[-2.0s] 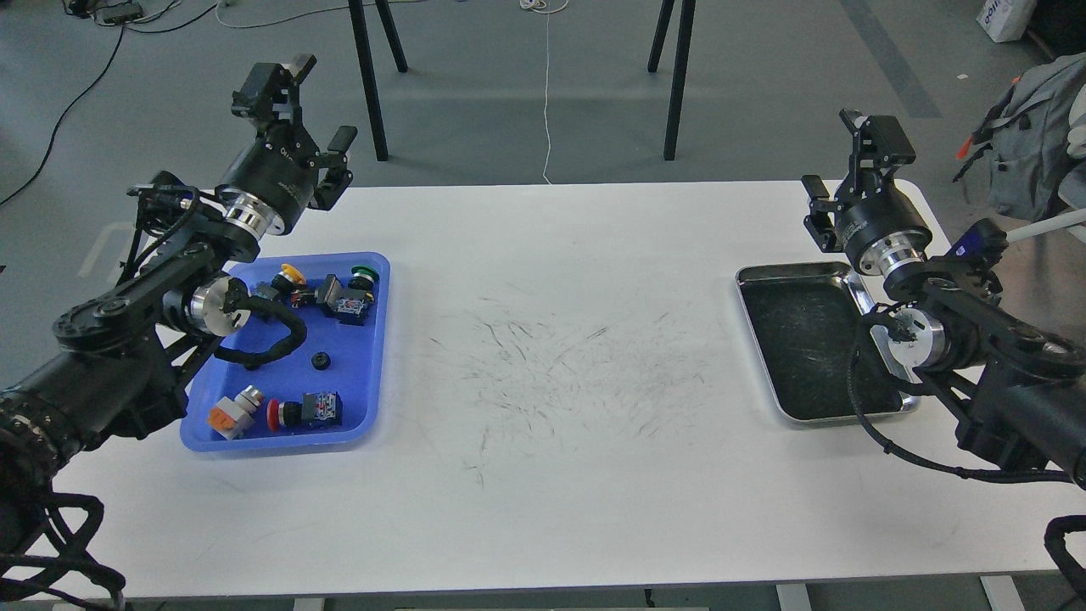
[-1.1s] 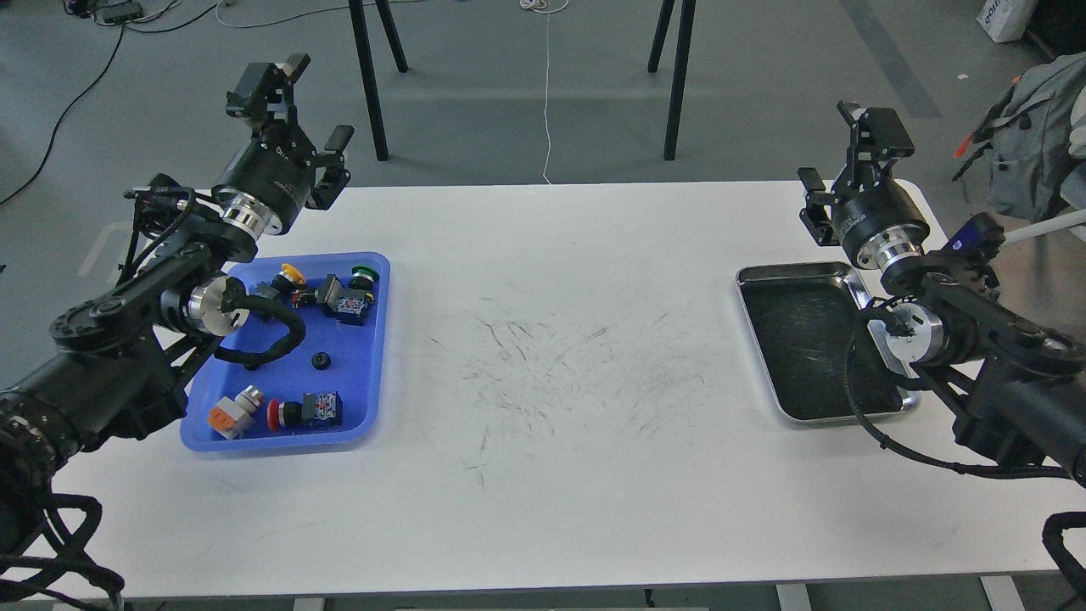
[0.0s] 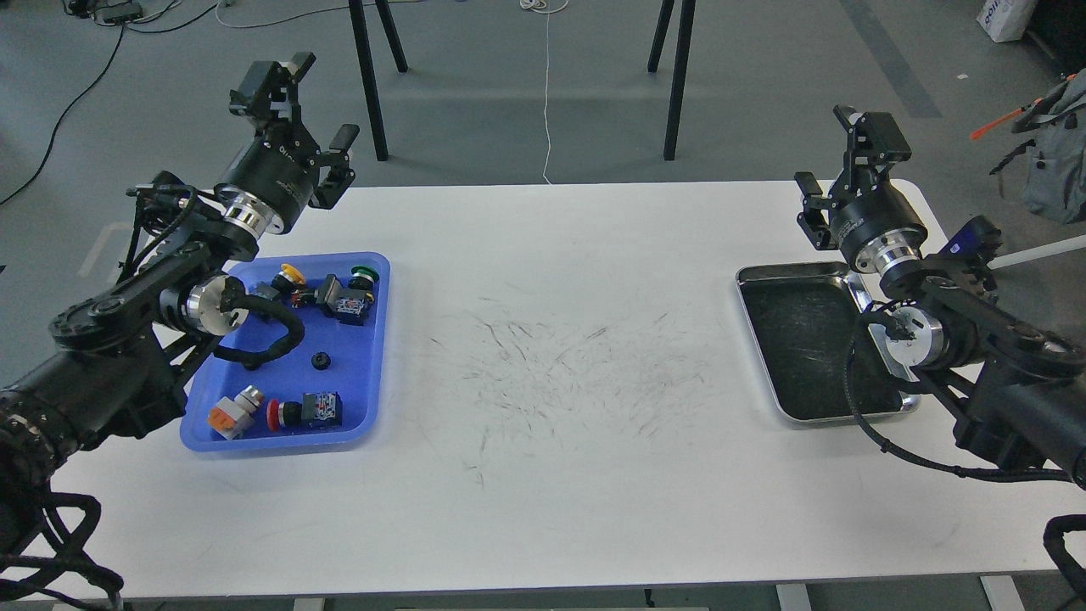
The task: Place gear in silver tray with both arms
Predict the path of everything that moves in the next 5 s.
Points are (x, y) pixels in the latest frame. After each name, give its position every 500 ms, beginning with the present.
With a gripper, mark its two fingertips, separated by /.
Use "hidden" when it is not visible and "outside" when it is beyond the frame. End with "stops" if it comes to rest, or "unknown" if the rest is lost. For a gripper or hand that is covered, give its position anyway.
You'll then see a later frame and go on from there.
robot's left gripper: (306, 60)/(347, 125) (308, 62)/(348, 127) (308, 75)/(347, 139) (324, 102)/(352, 164) (364, 130)/(360, 181) (412, 205)/(380, 227) (399, 301)/(354, 287) (352, 352)/(310, 316) (330, 362)/(294, 326) (322, 363)/(295, 336) (319, 369)/(297, 346)
robot's right gripper: (836, 110)/(799, 170) (834, 110)/(797, 171) (841, 90)/(802, 152) (838, 82)/(798, 144) (835, 77)/(794, 141) (845, 64)/(802, 129) (857, 57)/(812, 123) (853, 77)/(809, 141) stops

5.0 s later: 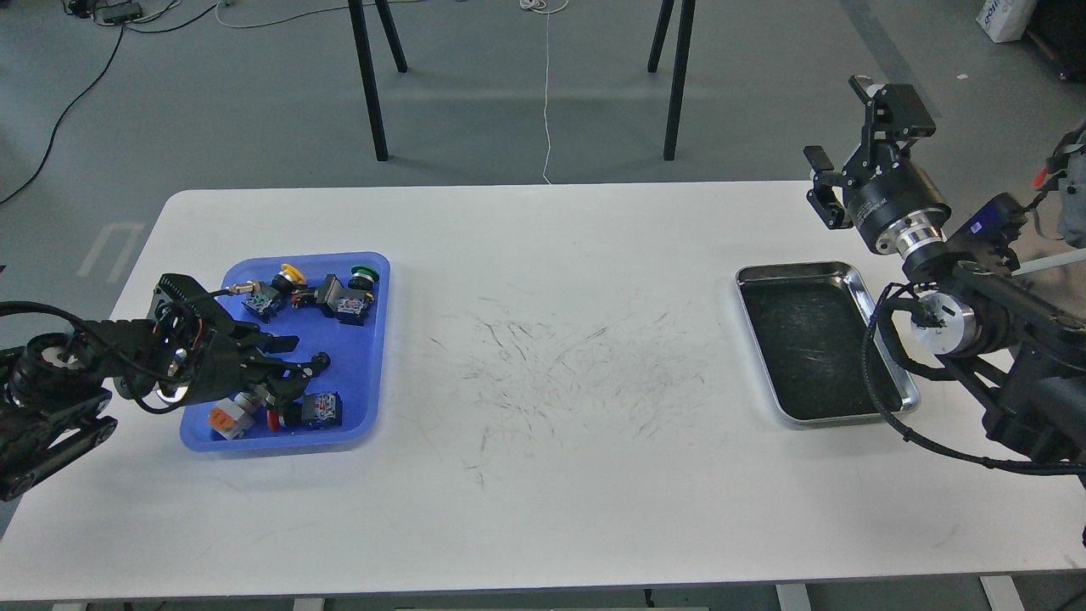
small black gear: (321, 360) (332, 364) (336, 363) (339, 348) (364, 322) (442, 327) (519, 332) (591, 370) (665, 437) (675, 449) (652, 441)
robot's left gripper: (319, 369)/(297, 346) (341, 370)/(323, 350) (337, 365)/(327, 353) (338, 354)/(331, 345) (360, 312)/(351, 302) (430, 280)/(421, 272) (527, 317)/(519, 308) (584, 367)/(576, 356) (667, 439)/(659, 425) (670, 439)/(662, 425) (647, 440)/(639, 426)
robot's right gripper: (852, 80)/(809, 144) (852, 81)/(809, 145) (856, 81)/(813, 145) (857, 82)/(814, 146) (855, 84)/(813, 148) (849, 86)/(807, 149) (849, 88)/(807, 152) (845, 98)/(805, 160) (831, 110)/(793, 171) stops

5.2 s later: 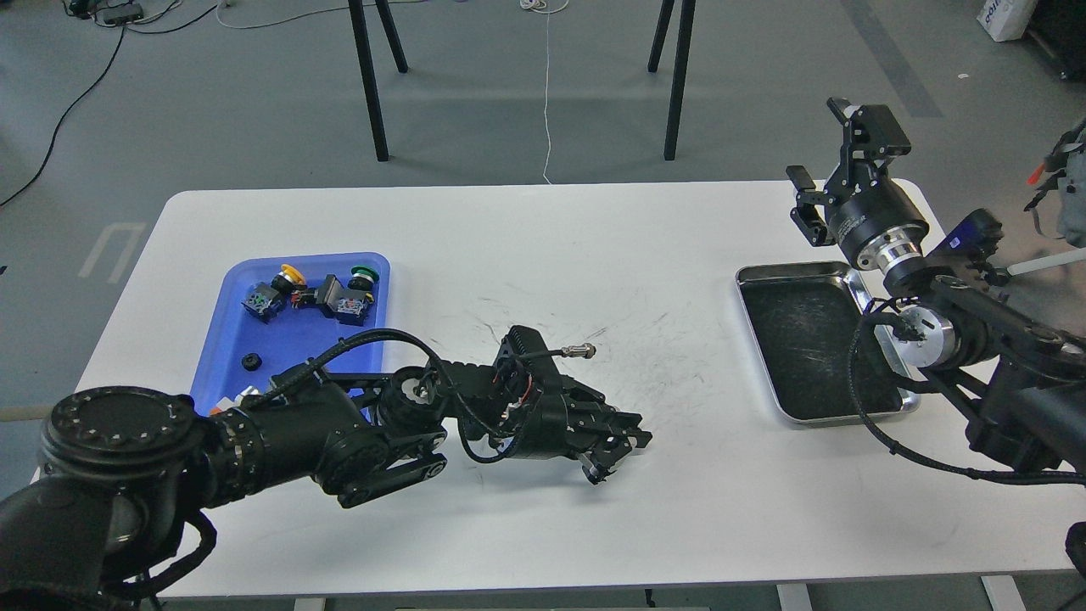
small black gear: (643, 438) (627, 424) (616, 420) stops
robot's left gripper: (647, 440)/(639, 426) (633, 426)/(625, 411) (624, 426)/(612, 405) (642, 400)/(623, 370) (675, 295)/(627, 274) (660, 160)/(619, 189) (517, 109)/(503, 163) (447, 140)/(440, 194) (445, 150)/(437, 202) (452, 161)/(441, 211) (461, 167)/(446, 213)
robot's right gripper: (830, 102)/(791, 164) (834, 102)/(795, 164) (830, 100)/(791, 162) (830, 107)/(791, 168) (820, 125)/(785, 186) (804, 156)/(772, 215) (755, 182)/(737, 240) (672, 253)/(689, 292) (642, 307)/(679, 316) (634, 357)/(673, 328) (606, 407)/(632, 353)

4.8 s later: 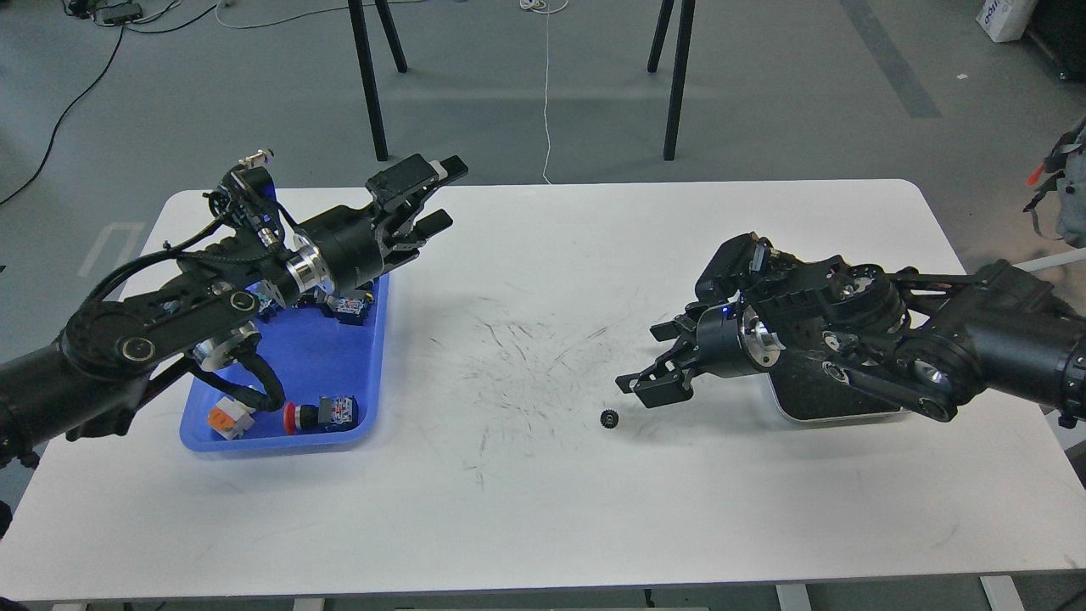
small black gear: (609, 417) hidden hidden (609, 417) (609, 417) (609, 417) (611, 404) (612, 386) (670, 335) (724, 302) (796, 275)
robot's left gripper: (459, 165)/(445, 212) (461, 169)/(446, 215) (462, 175)/(446, 219) (462, 175)/(446, 220) (463, 177)/(446, 220) (470, 181)/(453, 224) (472, 181)/(454, 223) (474, 182)/(456, 224) (481, 186)/(462, 227) (484, 182)/(465, 223) (485, 174)/(466, 216)
robot's right gripper: (623, 388)/(654, 342) (594, 419)/(611, 359) (588, 435)/(603, 375) (589, 450)/(601, 396) (603, 450)/(612, 401) (610, 443)/(616, 415) (607, 419)/(610, 405) (611, 408)/(614, 395) (669, 356)/(673, 344) (723, 313)/(728, 301) (796, 282)/(804, 271)

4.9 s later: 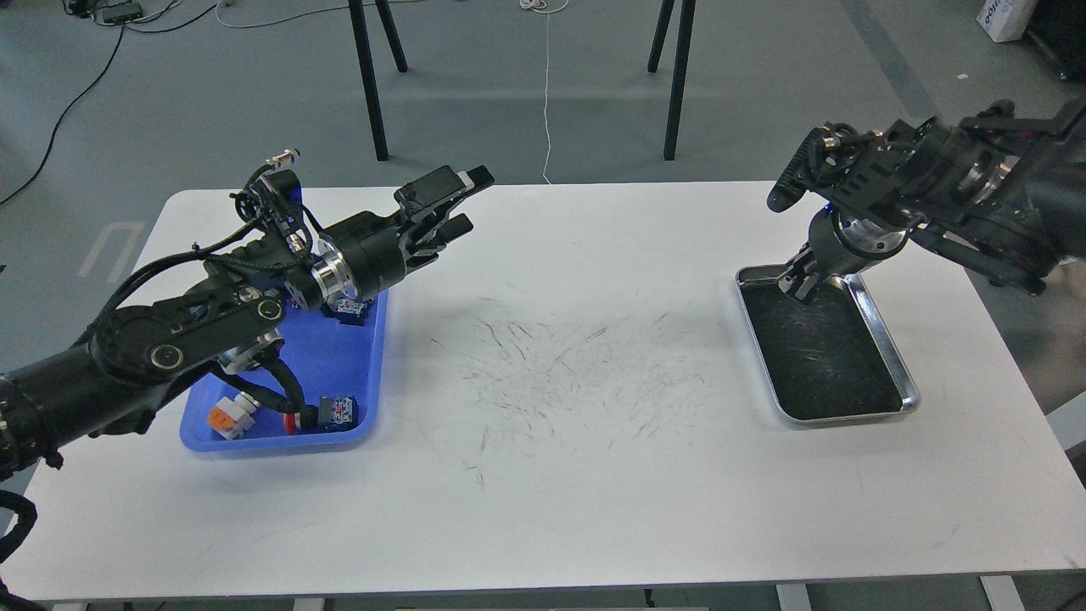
small black gear: (787, 275) (840, 275) (842, 285) (828, 299) (816, 302) (804, 304) stops
robot's left gripper: (485, 176)/(466, 217) (486, 171)/(467, 214) (493, 177)/(474, 219) (496, 182)/(476, 223) (498, 184)/(479, 225) (502, 186)/(483, 227) (502, 183)/(482, 224) (498, 187)/(479, 227) (492, 173)/(474, 215) (478, 164)/(461, 208) (456, 168)/(441, 211)
robot's right gripper: (784, 286)/(791, 274) (842, 276)/(851, 265) (846, 288)/(857, 279) (827, 304)/(838, 297) (815, 302)/(827, 295) (805, 311)/(818, 304) (794, 305)/(817, 294) (774, 293)/(828, 271) (784, 194)/(833, 211) (883, 61)/(906, 111) (885, 16)/(865, 84)

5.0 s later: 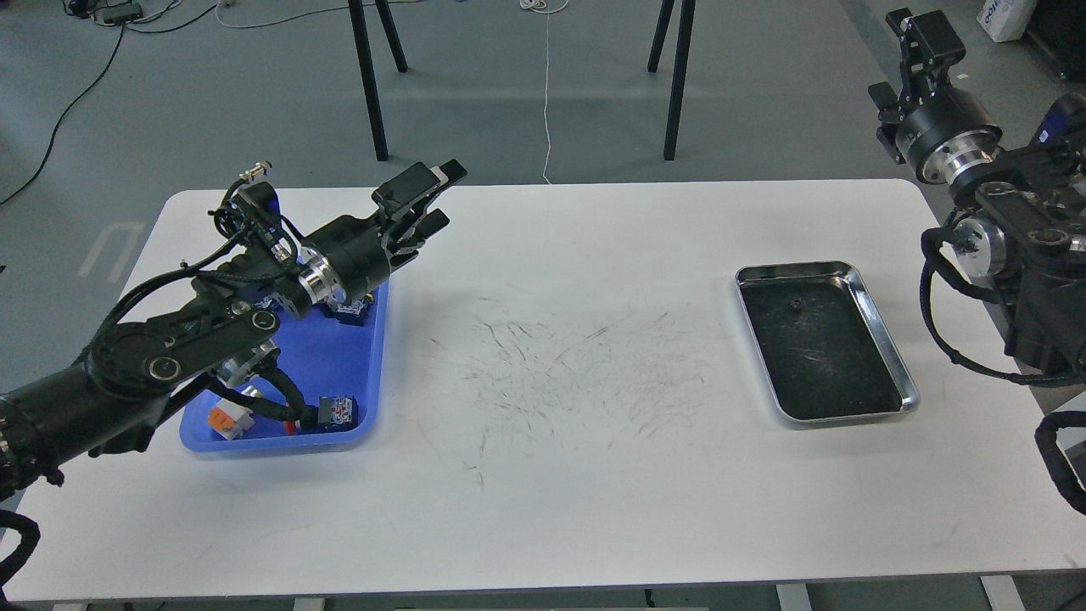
robot's left gripper: (457, 168)/(441, 212) (447, 162)/(434, 207) (426, 185)/(404, 222) (431, 264)/(386, 261) (390, 342)/(347, 309) (336, 327)/(295, 283) (324, 353)/(289, 301) (275, 379)/(237, 330) (292, 385)/(253, 339) (295, 376)/(256, 331) (273, 387)/(235, 341)
robot's right gripper: (888, 16)/(869, 84) (798, 59)/(760, 124) (747, 71)/(706, 136) (753, 47)/(706, 114) (767, 28)/(717, 98) (793, 15)/(740, 85) (798, 19)/(745, 89) (824, 23)/(768, 92) (828, 32)/(773, 100) (840, 24)/(783, 93) (849, 21)/(790, 90)

